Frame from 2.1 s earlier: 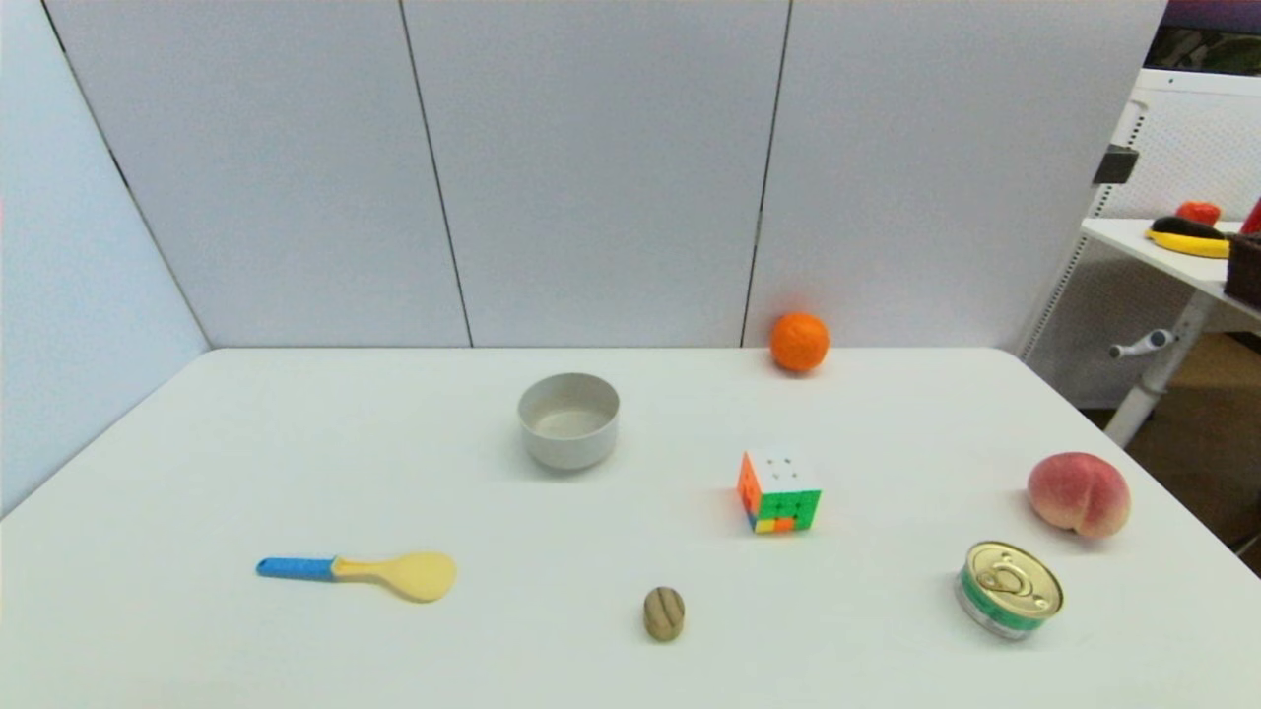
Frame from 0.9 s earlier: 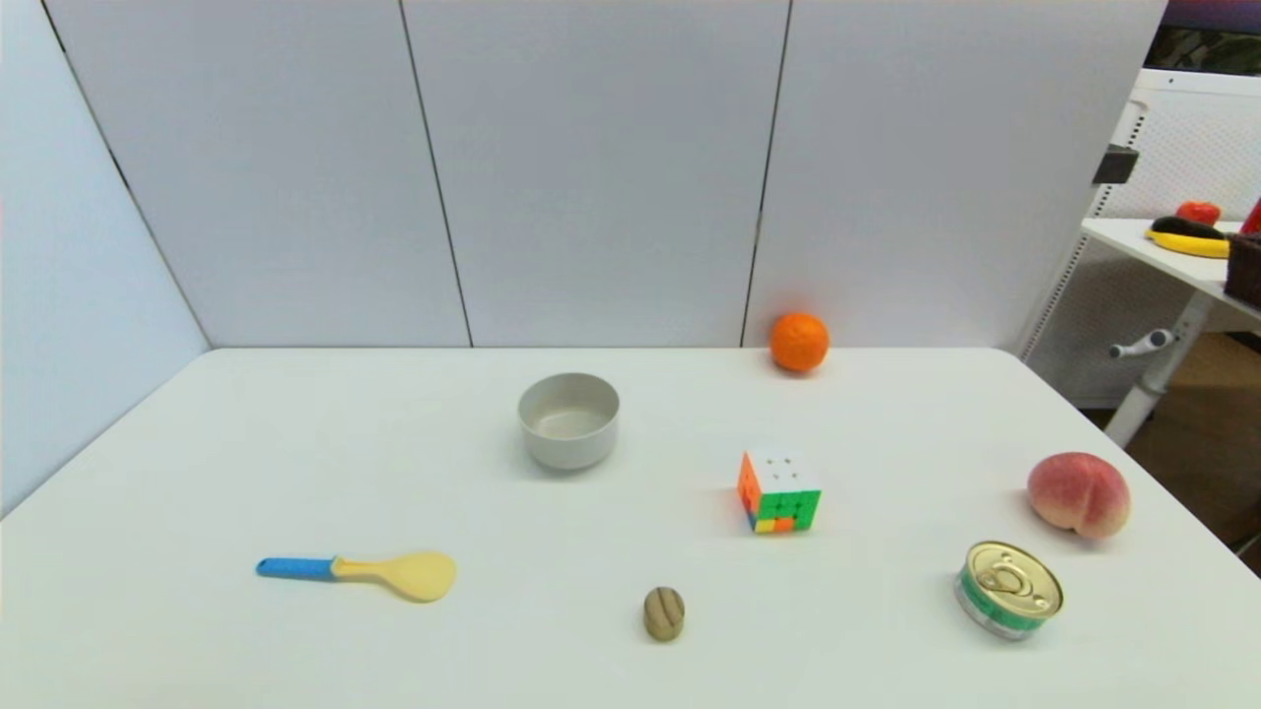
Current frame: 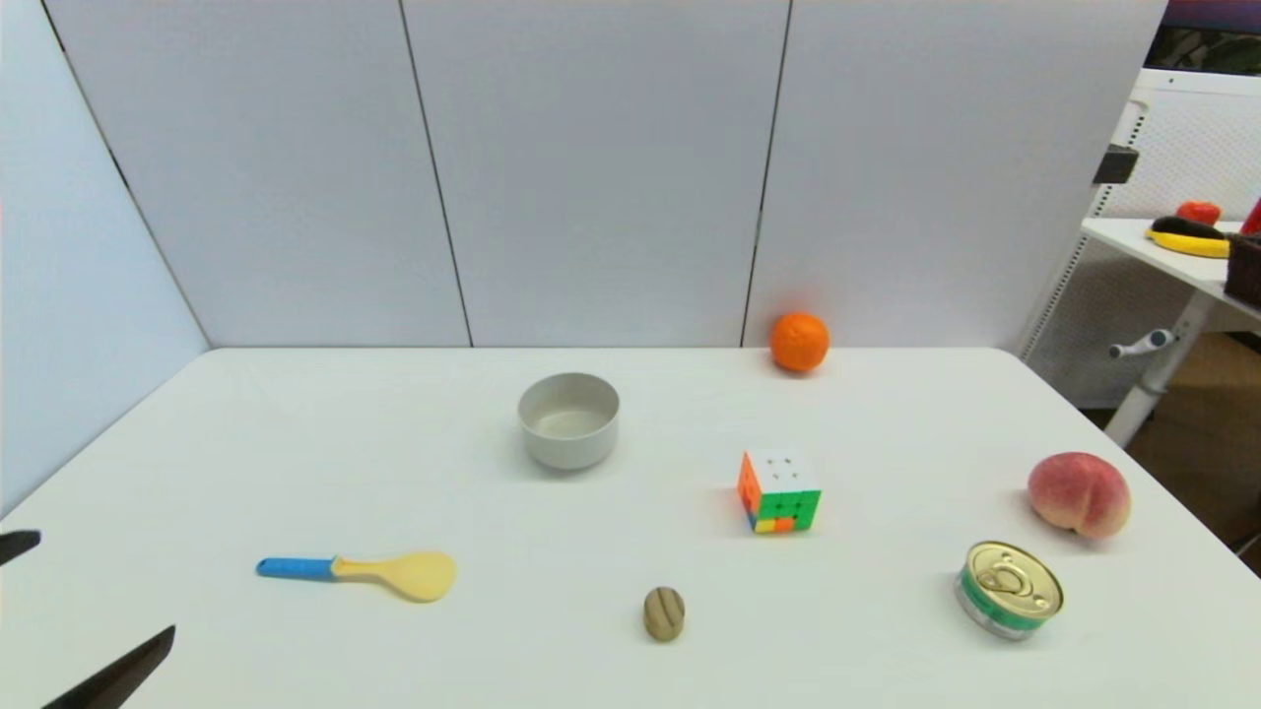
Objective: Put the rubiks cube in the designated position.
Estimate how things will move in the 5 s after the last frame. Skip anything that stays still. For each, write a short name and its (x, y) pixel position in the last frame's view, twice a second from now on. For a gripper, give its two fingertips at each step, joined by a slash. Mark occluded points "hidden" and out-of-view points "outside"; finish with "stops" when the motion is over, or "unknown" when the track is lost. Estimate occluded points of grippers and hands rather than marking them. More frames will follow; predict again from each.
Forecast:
robot's left gripper: (11, 565)/(150, 662) (297, 345)/(369, 444) (538, 316)/(595, 397) (636, 348)/(713, 416) (687, 339)/(789, 383) (713, 369)/(818, 412) (710, 373)/(820, 413) (732, 428)/(853, 448) (710, 439)/(820, 454) (725, 448)/(839, 460) (748, 454)/(862, 467)

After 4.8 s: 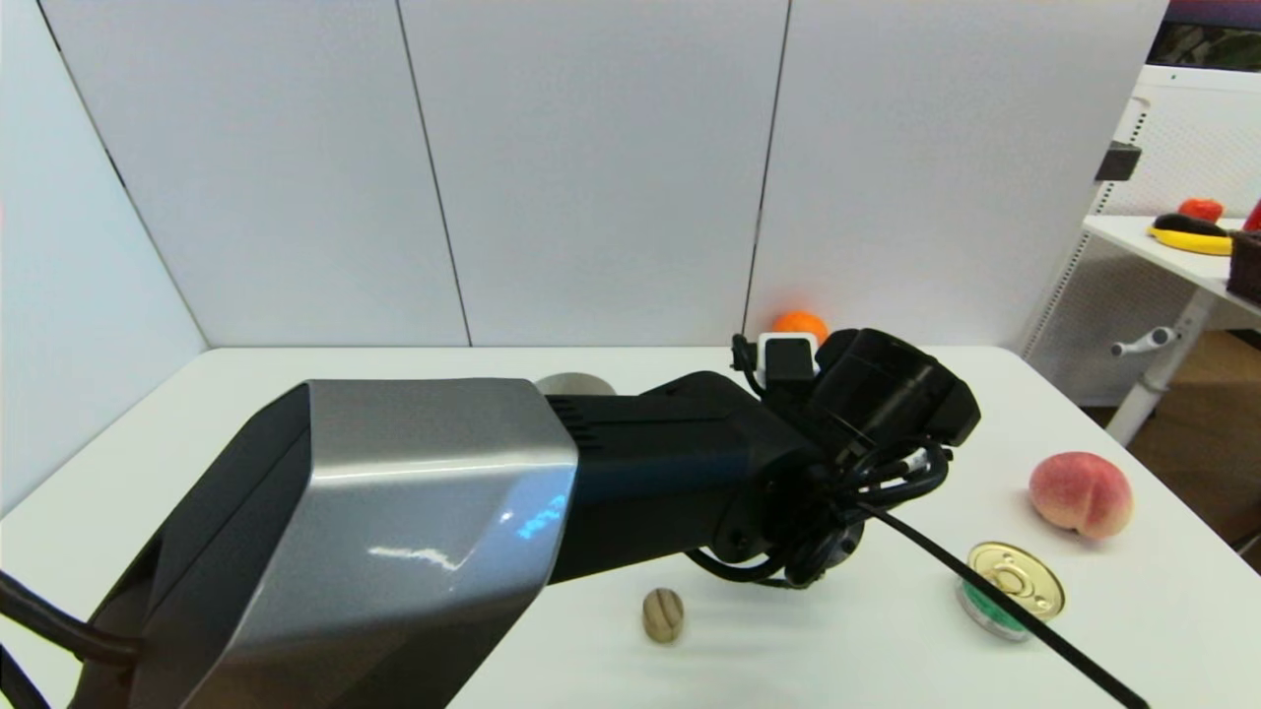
multicolored Rubik's cube: hidden hidden hidden hidden hidden hidden hidden hidden hidden (603, 435) (574, 479)
robot's left gripper: (739, 454)/(854, 467) (750, 457)/(864, 470) (747, 466)/(859, 479) (747, 472)/(857, 487) (741, 469)/(849, 482) (761, 473)/(826, 481) (764, 470)/(824, 478) (728, 412)/(788, 421) (614, 378)/(671, 393) (579, 407)/(639, 423) (551, 460)/(609, 476)

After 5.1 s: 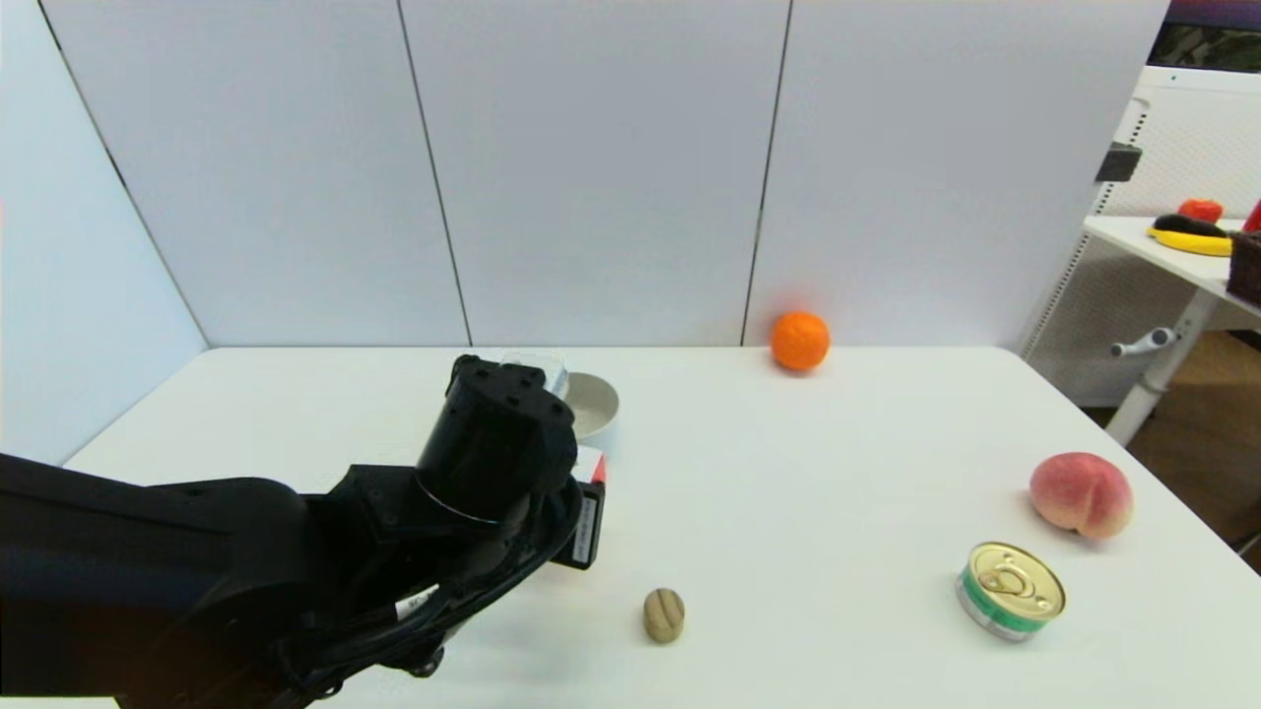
robot's left gripper: (546, 473)/(604, 490) (540, 483)/(596, 499) (547, 472)/(601, 485) (550, 476)/(603, 489) (544, 474)/(606, 490) (526, 465)/(611, 485) (476, 405)/(589, 434) (174, 343)/(311, 379) outside/(47, 500) outside outside

